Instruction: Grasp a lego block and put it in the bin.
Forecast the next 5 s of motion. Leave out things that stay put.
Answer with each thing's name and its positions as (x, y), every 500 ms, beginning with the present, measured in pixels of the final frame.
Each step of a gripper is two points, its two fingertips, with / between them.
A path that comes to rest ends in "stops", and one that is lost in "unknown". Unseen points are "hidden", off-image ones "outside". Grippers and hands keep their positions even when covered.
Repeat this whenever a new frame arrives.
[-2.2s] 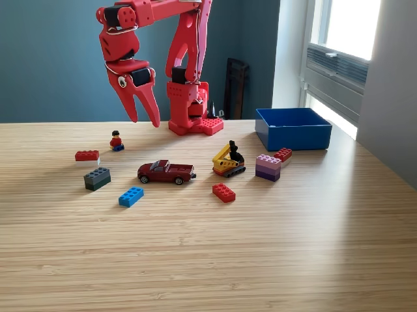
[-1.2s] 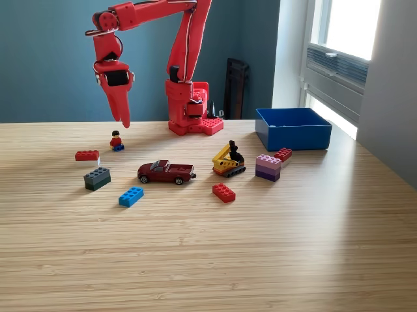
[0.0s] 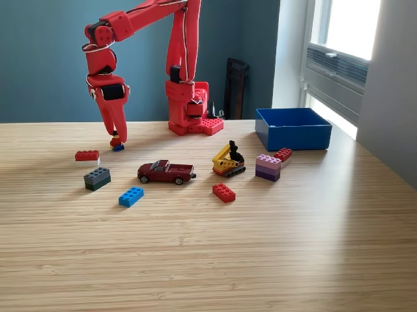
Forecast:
lego minifigure with red shirt: (117, 142) (117, 142) (116, 142) (116, 142) (113, 139) (133, 136) (156, 101) (229, 95) (278, 91) (281, 115) hidden
gripper: (111, 136)/(119, 145) (116, 145)/(122, 153) (113, 147)/(117, 152) (114, 147)/(117, 151) (113, 147)/(115, 149) (134, 143)/(136, 145) (157, 110)/(159, 112) (233, 105)/(237, 107) (273, 97)/(279, 98) (275, 125)/(281, 129) (292, 124)/(319, 134)

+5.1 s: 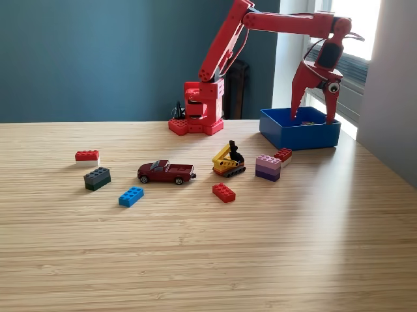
gripper: (294, 122)/(320, 131) (306, 103)/(325, 105) (288, 90)/(292, 90) (227, 115)/(228, 116) (220, 124)/(220, 124) (220, 125)/(220, 125) (215, 134)/(215, 134) (182, 137)/(182, 137) (148, 134)/(148, 134) (119, 135)/(119, 135) (90, 128)/(86, 135)

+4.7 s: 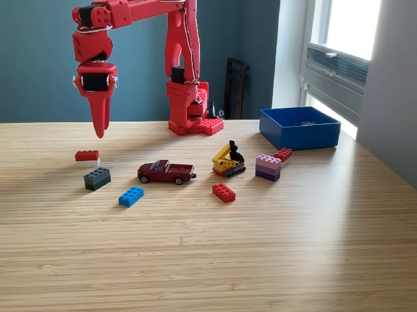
red and white lego block: (87, 158) (87, 158) (87, 158) (87, 158) (86, 157) (85, 153) (128, 140) (223, 102) (267, 91) hidden hidden
gripper: (106, 132)/(101, 138) (84, 127)/(81, 133) (84, 142)/(81, 151) (82, 156)/(79, 165) (94, 159)/(92, 166) (85, 155)/(83, 157) (124, 144)/(122, 147) (221, 106)/(223, 108) (277, 94)/(282, 95) (293, 93)/(298, 94) (307, 106)/(326, 110)

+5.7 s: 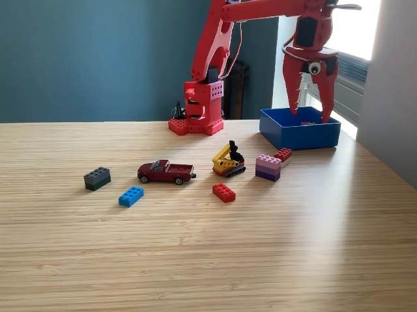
dark red toy pickup truck: (166, 172) (166, 172) (166, 172) (166, 172) (164, 172) (164, 172) (164, 172) (160, 136) (236, 121) (277, 112) (301, 111)
gripper: (296, 117)/(317, 124) (281, 123)/(299, 131) (261, 128)/(276, 137) (190, 137)/(189, 153) (174, 147)/(168, 164) (170, 168)/(164, 183) (169, 175)/(165, 183) (164, 141)/(161, 146) (234, 127)/(237, 131) (301, 111)/(311, 115) (295, 109)/(306, 113)

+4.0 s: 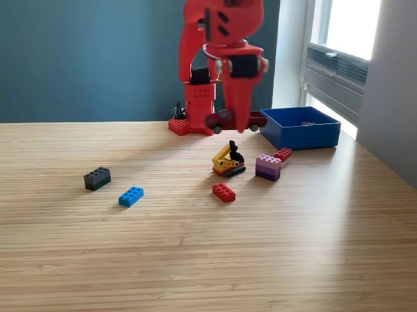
dark red toy pickup truck: (236, 121) (277, 112) (301, 111) (296, 124) stops
gripper: (234, 127)/(237, 131) (301, 111)/(311, 115) (295, 109)/(306, 113) (301, 106)/(317, 111) (309, 104)/(309, 104) (267, 114)/(267, 114) (265, 117)/(265, 117) (241, 115)/(241, 115) (145, 132)/(145, 132) (121, 149)/(84, 156) (126, 160)/(139, 169)

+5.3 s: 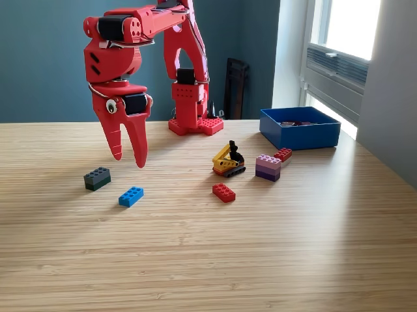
light blue lego brick: (131, 197) (131, 197) (129, 197) (127, 196) (140, 191) (172, 164) (242, 124) (284, 103) (290, 117) hidden hidden
gripper: (120, 163)/(134, 169) (112, 178)/(126, 185) (126, 194)/(141, 203) (128, 194)/(132, 197) (138, 188)/(140, 191) (174, 168)/(175, 172) (243, 125)/(246, 128) (288, 102)/(293, 104) (289, 99)/(296, 100) (292, 101)/(308, 103) (272, 111)/(272, 111)

